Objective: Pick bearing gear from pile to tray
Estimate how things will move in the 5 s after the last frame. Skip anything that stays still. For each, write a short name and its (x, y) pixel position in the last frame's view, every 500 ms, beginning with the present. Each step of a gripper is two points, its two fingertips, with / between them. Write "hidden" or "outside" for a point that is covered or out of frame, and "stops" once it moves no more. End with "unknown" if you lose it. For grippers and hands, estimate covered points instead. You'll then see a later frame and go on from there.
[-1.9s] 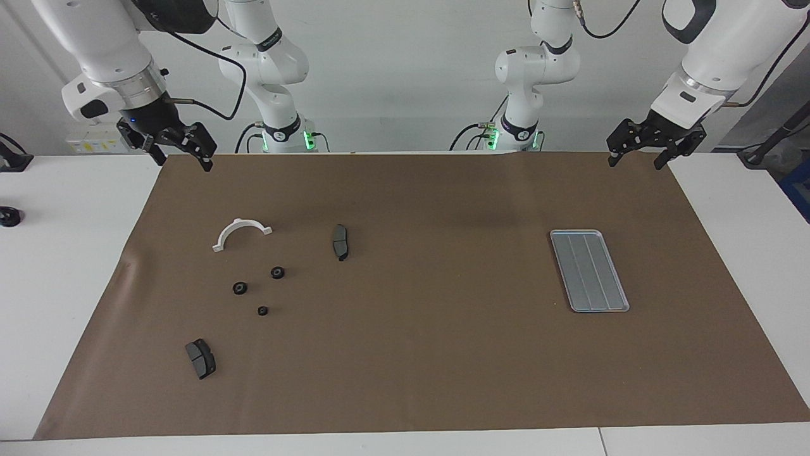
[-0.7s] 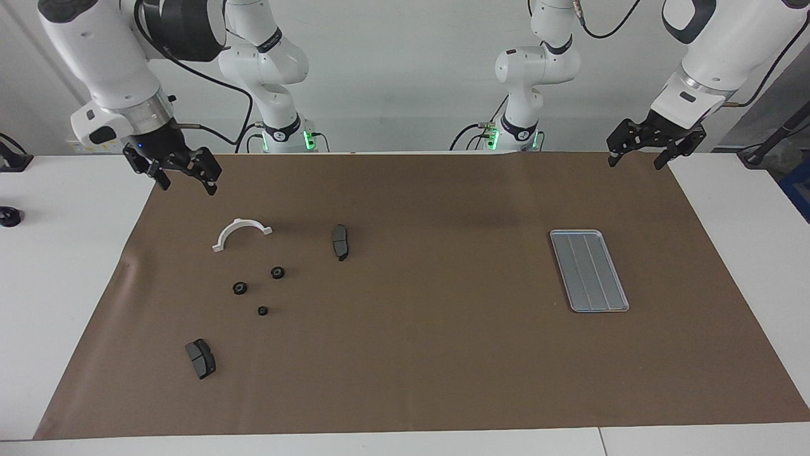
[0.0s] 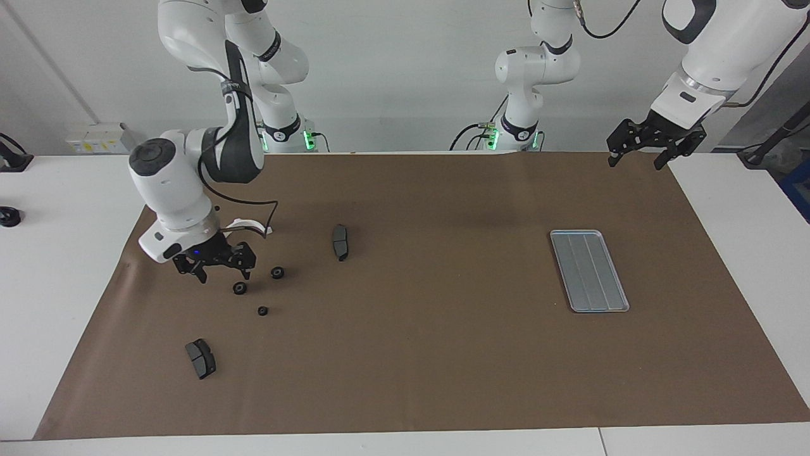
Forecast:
small black bearing gear: (263, 310) (263, 310) (263, 310) (263, 310) (263, 310) (263, 310) (263, 310) (271, 307) (329, 292) (404, 277) (431, 275)
robot's right gripper: (220, 286)/(259, 282) (245, 306)/(282, 300) (245, 309)/(280, 304) (253, 311)/(274, 308) (253, 311)/(272, 308) (253, 311)/(271, 308) (257, 311)/(266, 309) (264, 305)/(274, 304) (331, 289)/(340, 289) (420, 273)/(429, 274) (426, 275)/(435, 275)

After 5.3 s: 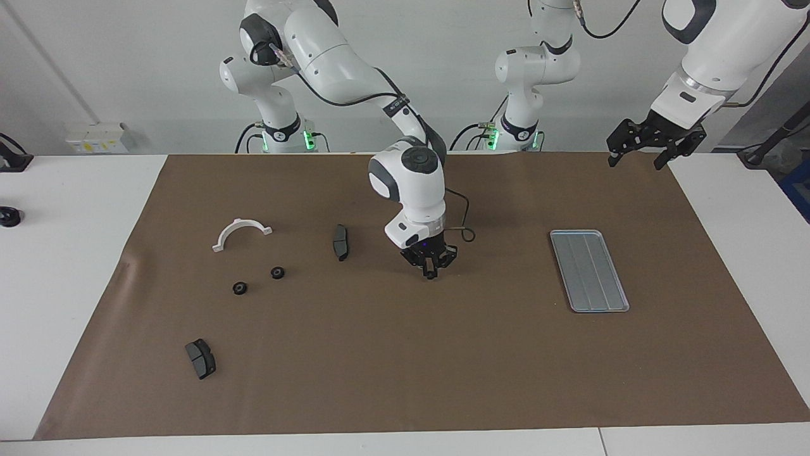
black bearing gear: (239, 288) (239, 288) (239, 288) (239, 288) (239, 288) (239, 288) (240, 288) (242, 288) (272, 280) (294, 274) (298, 273)
robot's left gripper: (616, 162)/(659, 164) (616, 162)/(659, 164) (616, 162)/(659, 164) (599, 162)/(642, 166) (537, 187)/(578, 192) (461, 223)/(498, 228) (434, 255)/(469, 257) (427, 274)/(442, 274) (424, 277)/(439, 277) stops
robot's right gripper: (422, 275)/(436, 276) (361, 284)/(399, 289) (259, 292)/(300, 290) (228, 293)/(265, 282) (221, 292)/(256, 279) (228, 291)/(252, 283) (229, 291)/(252, 283) (235, 289)/(248, 285) (253, 282)/(267, 280) (291, 273)/(305, 271) (291, 273)/(305, 271)

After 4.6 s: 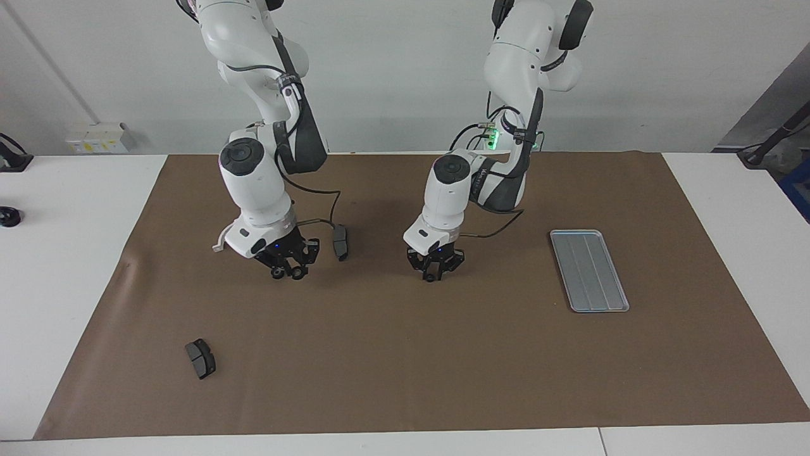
small black bearing gear: (429, 277) (429, 277) (435, 279) (465, 278) (525, 274) (570, 271) (579, 270) (576, 264) (577, 258) (571, 257) (569, 259)
black bearing gear: (297, 274) (299, 272) (305, 271) (358, 261) (395, 261) (416, 263) stops
robot's left gripper: (424, 277)/(438, 278) (422, 277)/(435, 278) (429, 279)/(438, 279) (457, 277)/(466, 277) (534, 272)/(544, 271) (570, 272)/(579, 271) (577, 269)/(586, 269) (576, 261)/(585, 261) (575, 257)/(583, 258) (568, 256)/(577, 257) (563, 259)/(579, 260)
robot's right gripper: (290, 273)/(304, 272) (292, 273)/(306, 271) (295, 272)/(309, 271) (352, 260)/(366, 260) (399, 258)/(412, 258) (409, 263)/(423, 264) (375, 269)/(410, 271) (306, 266)/(344, 267) (264, 263)/(304, 261) (247, 256)/(285, 249) (246, 265)/(281, 254)

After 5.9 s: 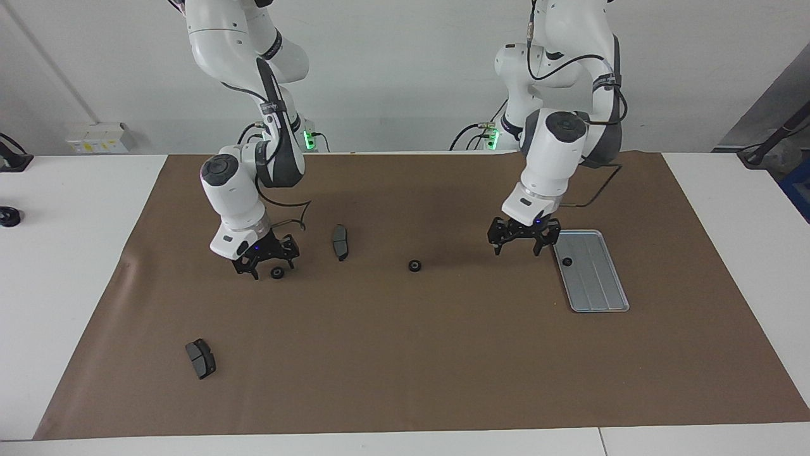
black bearing gear: (414, 266) (414, 266) (414, 266) (414, 266) (414, 266) (414, 266) (416, 268) (430, 270) (475, 269) (542, 265) (587, 264)
black bearing gear: (277, 272) (277, 272) (277, 272) (277, 272) (277, 272) (276, 272) (280, 272) (291, 268) (325, 262) (382, 258) (429, 259)
robot's left gripper: (501, 253)/(537, 253) (448, 255)/(484, 255) (410, 257)/(444, 257) (402, 262)/(435, 264) (401, 267)/(433, 269) (399, 265)/(427, 266) (406, 266)/(426, 267) (415, 271)/(428, 271) (481, 268)/(494, 268) (553, 267)/(567, 267) (586, 264)/(600, 263)
robot's right gripper: (257, 277)/(290, 267) (264, 278)/(286, 271) (265, 277)/(286, 271) (265, 277)/(286, 270) (265, 276)/(286, 270) (269, 274)/(282, 270) (275, 271)/(288, 268) (279, 271)/(292, 268) (325, 259)/(338, 258) (397, 256)/(410, 257) (423, 259)/(435, 260)

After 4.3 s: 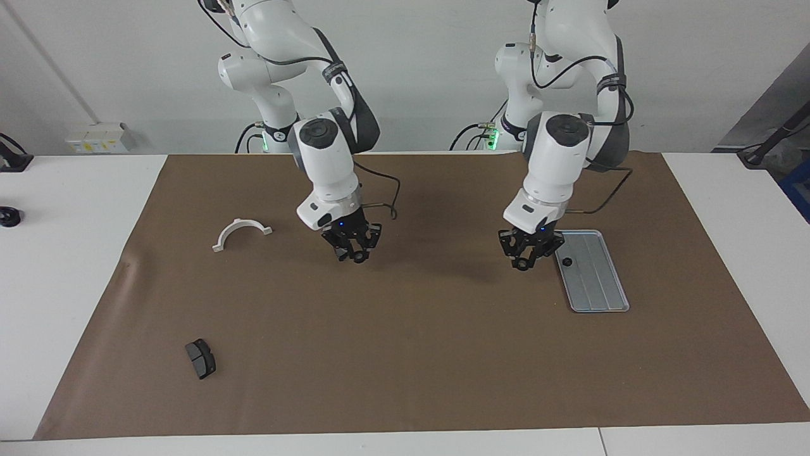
black bearing gear: (521, 265) (572, 265) (599, 261) (600, 257) (596, 256) stops
black bearing gear: (359, 257) (416, 258) (428, 259) stops
robot's left gripper: (529, 265)/(543, 265) (573, 266)/(587, 265) (601, 259)/(614, 259) (599, 256)/(612, 256) (592, 255)/(604, 255) (584, 250)/(617, 251) (544, 248)/(580, 250) (469, 249)/(505, 250) (421, 256)/(456, 257) (412, 259)/(446, 260) (409, 259)/(442, 260)
robot's right gripper: (365, 256)/(377, 256) (425, 257)/(437, 258) (414, 260)/(436, 262) (331, 250)/(368, 255) (233, 224)/(274, 229) (151, 173)/(195, 177) (156, 179)/(200, 182) (160, 178)/(204, 181) stops

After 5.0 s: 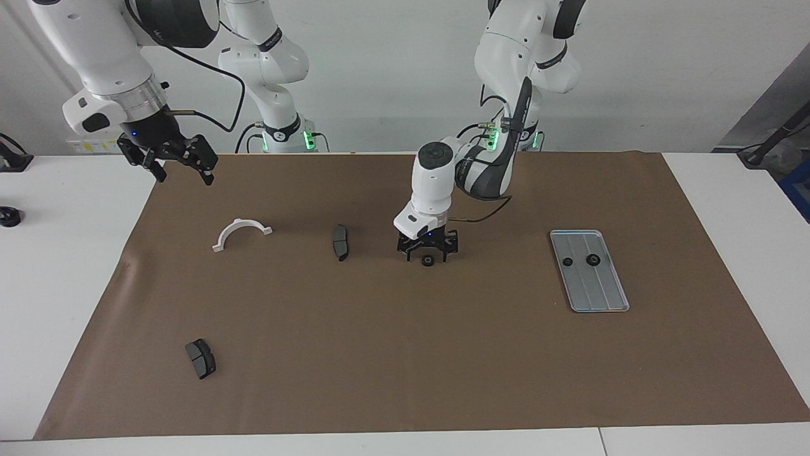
black bearing gear: (428, 260) (428, 260) (435, 263) (510, 267) (559, 274) (588, 284) (592, 291) stops
robot's left gripper: (409, 259)/(442, 260) (417, 262)/(435, 261) (428, 266)/(441, 265) (501, 265)/(515, 264) (566, 278)/(580, 278) (593, 287)/(607, 288) (585, 293)/(606, 294) (585, 272)/(622, 274) (598, 204)/(640, 209) (614, 175)/(659, 181) (608, 158)/(652, 164)

